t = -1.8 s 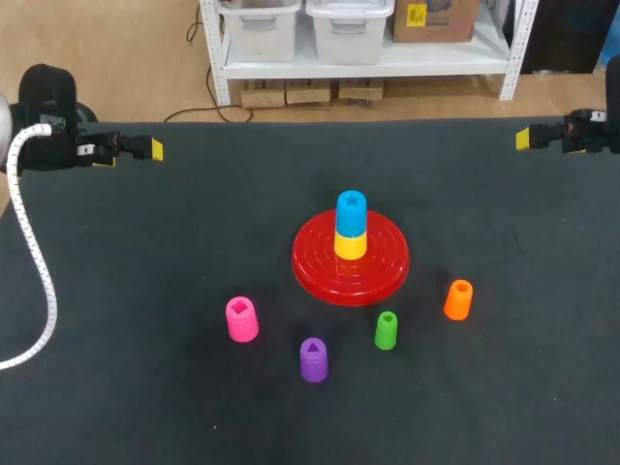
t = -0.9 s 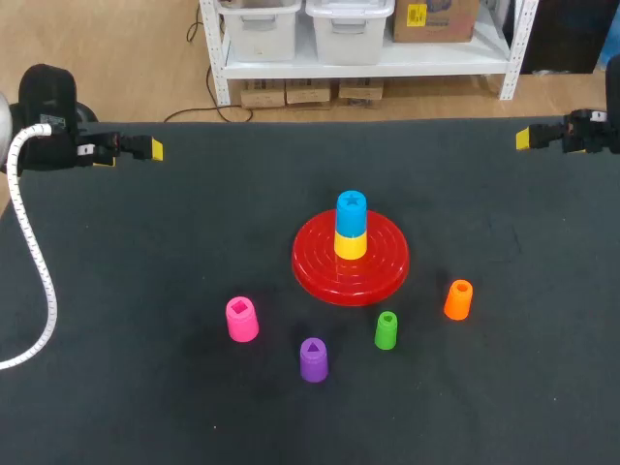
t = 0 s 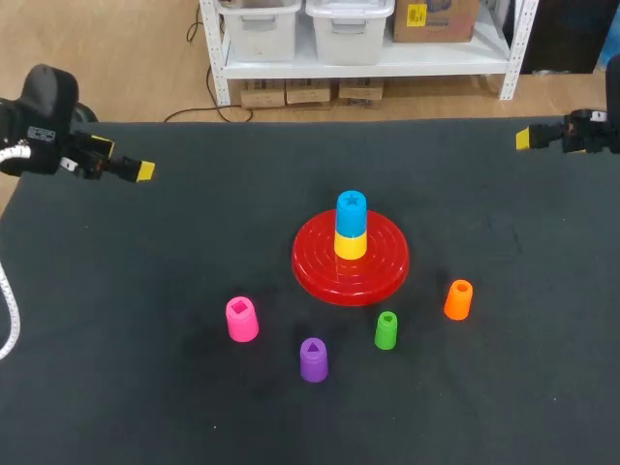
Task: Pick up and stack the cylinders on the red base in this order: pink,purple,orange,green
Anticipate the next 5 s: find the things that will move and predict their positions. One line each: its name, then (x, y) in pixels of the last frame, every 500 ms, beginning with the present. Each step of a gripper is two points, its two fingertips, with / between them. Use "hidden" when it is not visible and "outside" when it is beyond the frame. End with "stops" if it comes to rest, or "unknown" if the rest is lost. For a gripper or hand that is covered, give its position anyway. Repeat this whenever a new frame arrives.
robot's left gripper: (111, 150)/(149, 172) (121, 165)/(138, 208) (133, 171)/(123, 225) (126, 203)/(117, 253) (133, 213)/(125, 267) (129, 221)/(117, 275) (124, 222)/(111, 275) stops
robot's right gripper: (521, 143)/(564, 146) (521, 143)/(564, 146) (521, 143)/(564, 146) (521, 143)/(564, 146) (521, 143)/(564, 146) (521, 143)/(564, 146) (521, 143)/(564, 146) (521, 143)/(564, 146) (449, 133)/(492, 110) (394, 162)/(426, 118) (342, 185)/(359, 126)

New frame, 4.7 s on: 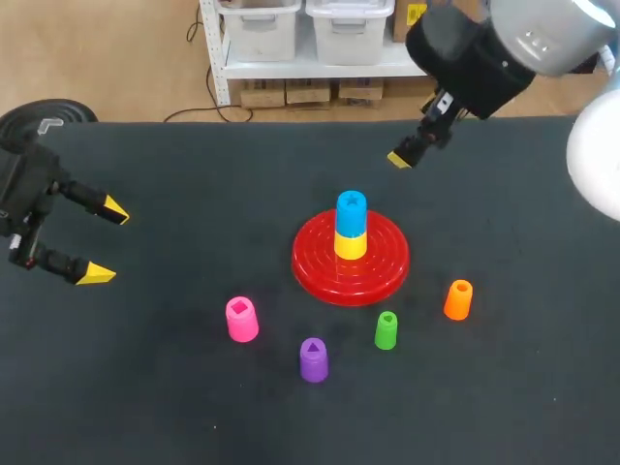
robot's right gripper: (396, 159)/(426, 113) (315, 214)/(322, 154) (278, 246)/(271, 193) (256, 276)/(245, 223) (246, 306)/(233, 254) (252, 333)/(235, 281) (246, 336)/(226, 288) (247, 334)/(228, 287) (248, 334)/(230, 288) (250, 334)/(232, 289) (244, 321)/(236, 302)

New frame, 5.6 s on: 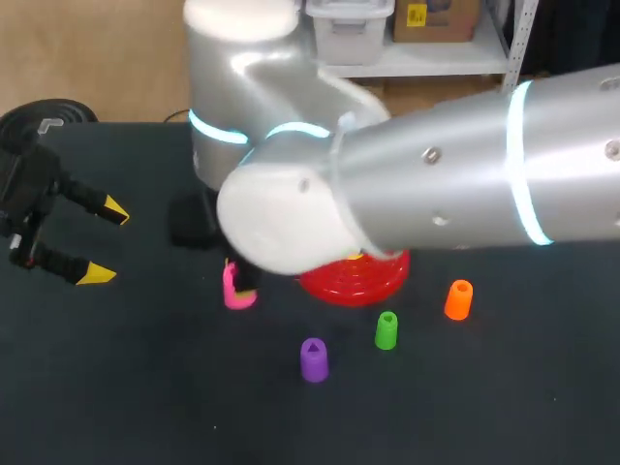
pink cylinder: (239, 286) (272, 210) (321, 178) (349, 177) (354, 180) (352, 181) (352, 184) (352, 187) stops
robot's right gripper: (243, 292)/(236, 272) (281, 210)/(277, 187) (322, 185)/(322, 163) (349, 185)/(351, 166) (354, 188)/(356, 170) (348, 190)/(350, 172) (350, 193)/(352, 175) (350, 197)/(353, 179) (353, 194)/(355, 176) (350, 197)/(352, 179) (348, 197)/(350, 179)

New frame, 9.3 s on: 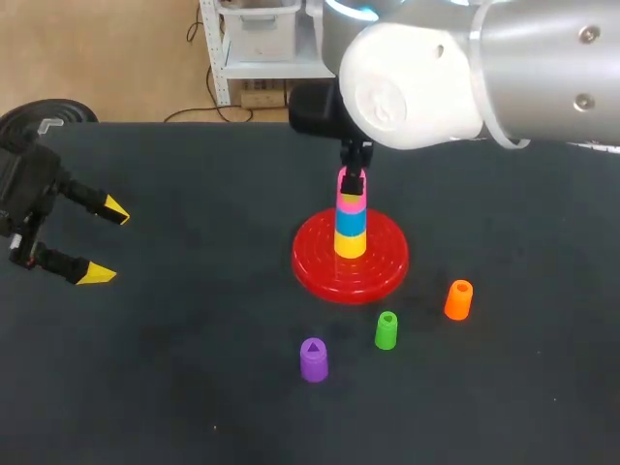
purple cylinder: (314, 360) (314, 360) (314, 360) (314, 360) (314, 360) (314, 360) (314, 360) (315, 358) (313, 354) (305, 277) (344, 171)
robot's right gripper: (351, 199)/(353, 180) (347, 204)/(351, 170) (328, 209)/(331, 158) (299, 299)/(297, 242) (297, 350)/(296, 294) (314, 373)/(319, 320) (314, 381)/(319, 328) (314, 372)/(318, 336) (314, 362)/(316, 343) (307, 288)/(308, 267) (346, 182)/(346, 159)

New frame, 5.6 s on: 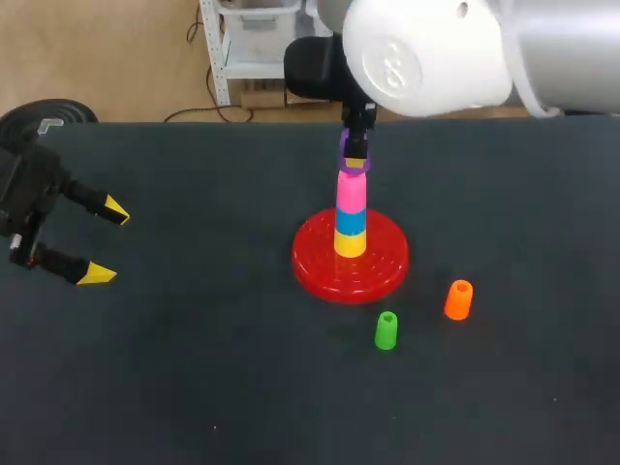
robot's right gripper: (355, 163)/(357, 144) (352, 171)/(354, 153) (354, 173)/(356, 156) (354, 175)/(356, 157) (353, 170)/(355, 151) (358, 173)/(360, 155) (356, 173)/(357, 155) (356, 172)/(357, 155) (352, 171)/(353, 155) (356, 175)/(357, 158) (356, 175)/(357, 158)

